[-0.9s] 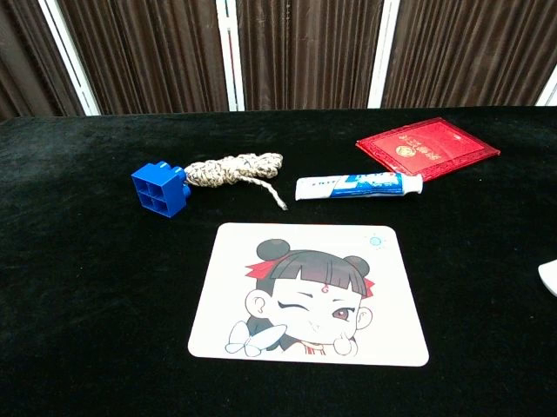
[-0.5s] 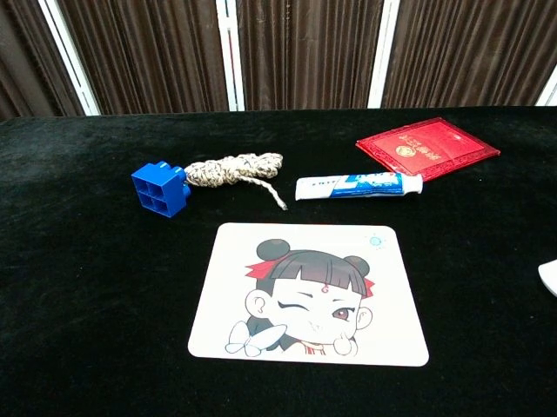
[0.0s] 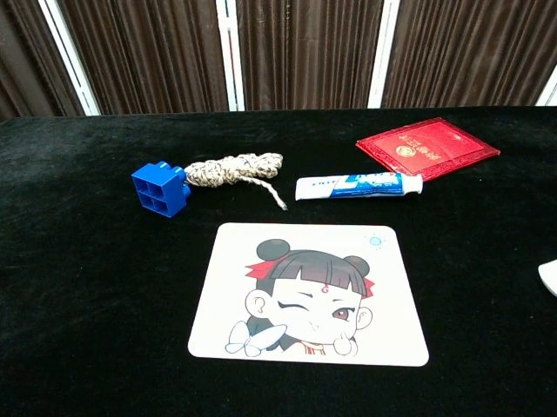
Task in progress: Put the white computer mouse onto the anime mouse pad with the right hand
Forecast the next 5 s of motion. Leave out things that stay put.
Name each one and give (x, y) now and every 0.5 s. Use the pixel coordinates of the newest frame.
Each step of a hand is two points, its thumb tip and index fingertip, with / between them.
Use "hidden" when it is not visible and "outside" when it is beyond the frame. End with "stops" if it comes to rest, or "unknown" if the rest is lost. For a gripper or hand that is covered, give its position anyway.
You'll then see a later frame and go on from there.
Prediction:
five-fingered robot hand: outside outside outside outside outside outside (555, 256)/(552, 222) (555, 267)/(545, 235) (555, 282)/(545, 251) (555, 288)/(550, 252) outside

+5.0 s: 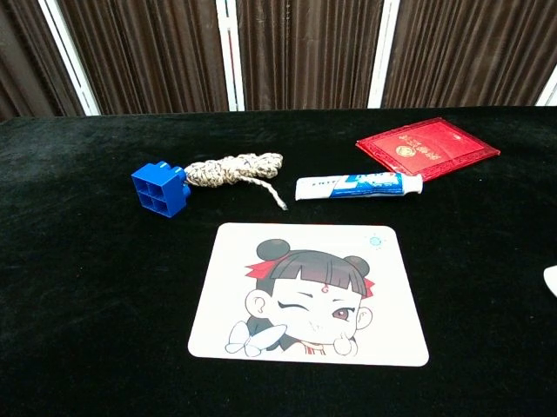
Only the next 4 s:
white computer mouse: (555, 281) (519, 241) (462, 220) (392, 237) (354, 267) (331, 285) (317, 284) (312, 294) (309, 301)
five-fingered robot hand: outside outside (475, 243)/(433, 206) (411, 258)/(362, 230) (378, 285)/(325, 265) (355, 301)/(302, 285) (344, 296)/(287, 278) (349, 286)/(273, 263) (352, 281)/(265, 255)

